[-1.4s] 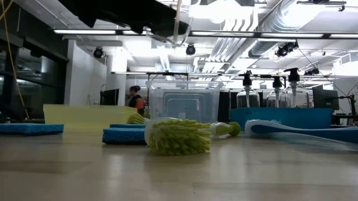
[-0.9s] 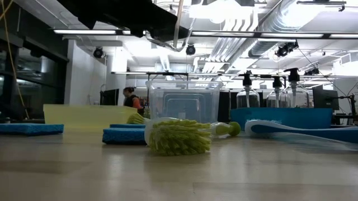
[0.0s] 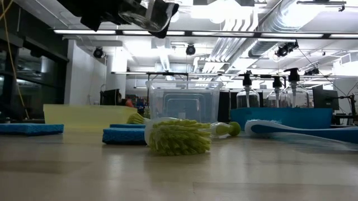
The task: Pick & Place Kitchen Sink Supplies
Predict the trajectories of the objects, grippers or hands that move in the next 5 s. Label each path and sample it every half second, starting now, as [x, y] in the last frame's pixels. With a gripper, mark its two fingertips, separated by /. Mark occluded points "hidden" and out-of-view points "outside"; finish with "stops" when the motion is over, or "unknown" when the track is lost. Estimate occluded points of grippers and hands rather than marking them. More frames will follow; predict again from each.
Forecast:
clear soap dispenser bottle: [149, 6] [144, 4] [139, 3] [134, 2] [136, 2] [149, 7] [172, 20] [202, 51] [231, 71] [246, 70] [251, 83]
robot's left gripper: [176, 9]/outside outside outside outside [171, 2]/outside [177, 18]/outside [168, 27]/[147, 8] [155, 43]/[143, 32] [152, 49]/[143, 39] stops
robot's right gripper: outside outside outside outside outside outside outside [185, 16]/[190, 19] [216, 40]/[222, 39] [235, 39]/[243, 38] [243, 53]/[251, 51]

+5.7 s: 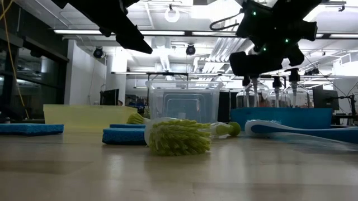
robot's left gripper: [151, 50]/[143, 39] [151, 50]/[142, 39] [151, 50]/[143, 39] [165, 39]/[155, 27] [160, 35]/[143, 20] [127, 36]/[105, 21] [111, 43]/[90, 29] [106, 44]/[85, 30] [99, 41]/[80, 27] [89, 38]/[66, 23] [90, 48]/[69, 34]
robot's right gripper: [249, 74]/[257, 72] [247, 78]/[259, 76] [244, 60]/[258, 60] [227, 19]/[236, 24] [216, 22]/[221, 30] [217, 19]/[222, 33] [224, 49]/[231, 59] [258, 87]/[267, 94] [273, 89]/[282, 96] [263, 83]/[271, 90] [251, 74]/[258, 81]

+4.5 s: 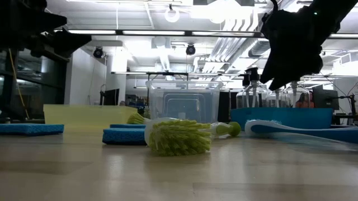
blue and white dish brush: [307, 132] [307, 132] [307, 132] [307, 132] [307, 132] [307, 132] [307, 132] [307, 132] [306, 132] [304, 128] [281, 104]
robot's left gripper: [89, 39]/[66, 24] [90, 48]/[69, 34] stops
robot's right gripper: [262, 83]/[270, 89] [250, 74]/[258, 81] [253, 82]/[260, 91] [262, 87]/[269, 97] [272, 88]/[283, 92] [280, 117]/[295, 116] [274, 129]/[289, 125] [274, 134]/[284, 131] [279, 142]/[286, 140] [278, 137]/[282, 136] [258, 109]/[261, 108]

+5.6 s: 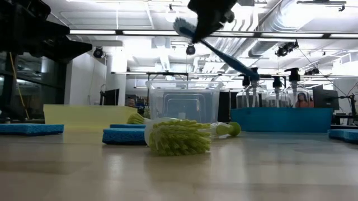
blue and white dish brush: [214, 49] [195, 41] [184, 37] [191, 55] [198, 73] [203, 88] [200, 92] [196, 96] [189, 99] [191, 100] [193, 100]
robot's right gripper: [194, 43]/[196, 43] [181, 33]/[183, 32] [175, 21]/[177, 21] [186, 41]/[189, 41] [196, 63]/[200, 63] [201, 76]/[204, 77] [200, 80]/[204, 80] [199, 83]/[204, 84] [195, 76]/[202, 77] [186, 58]/[193, 57] [187, 74]/[187, 71]

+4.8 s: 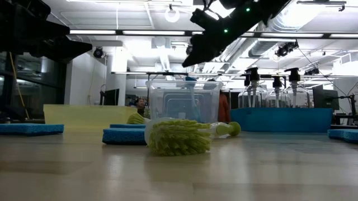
green and white dish brush: [190, 135] [190, 135] [190, 135] [194, 134] [200, 134] [205, 134] [191, 103] [172, 65] [165, 39] [175, 34] [182, 37]
robot's right gripper: [183, 66]/[187, 64] [198, 81]/[191, 77] [200, 93]/[187, 89] [212, 126]/[195, 123] [213, 138]/[195, 134] [211, 139]/[205, 137] [177, 90]/[173, 88] [154, 48]/[153, 45] [155, 31]/[157, 28] [164, 15]/[166, 14] [175, 23]/[178, 23]

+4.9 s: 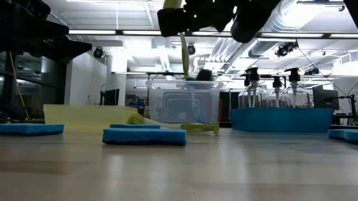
green and white dish brush: [181, 35] [189, 47] [199, 70] [204, 88] [205, 91] [205, 94] [205, 97] stops
robot's right gripper: [175, 22]/[178, 21] [181, 29]/[183, 29] [200, 60]/[202, 59] [199, 76]/[202, 76] [200, 81]/[204, 81] [198, 80]/[205, 80] [195, 66]/[204, 66] [181, 45]/[190, 45] [174, 60]/[180, 62] [160, 100]/[166, 98] [154, 126]/[162, 122]

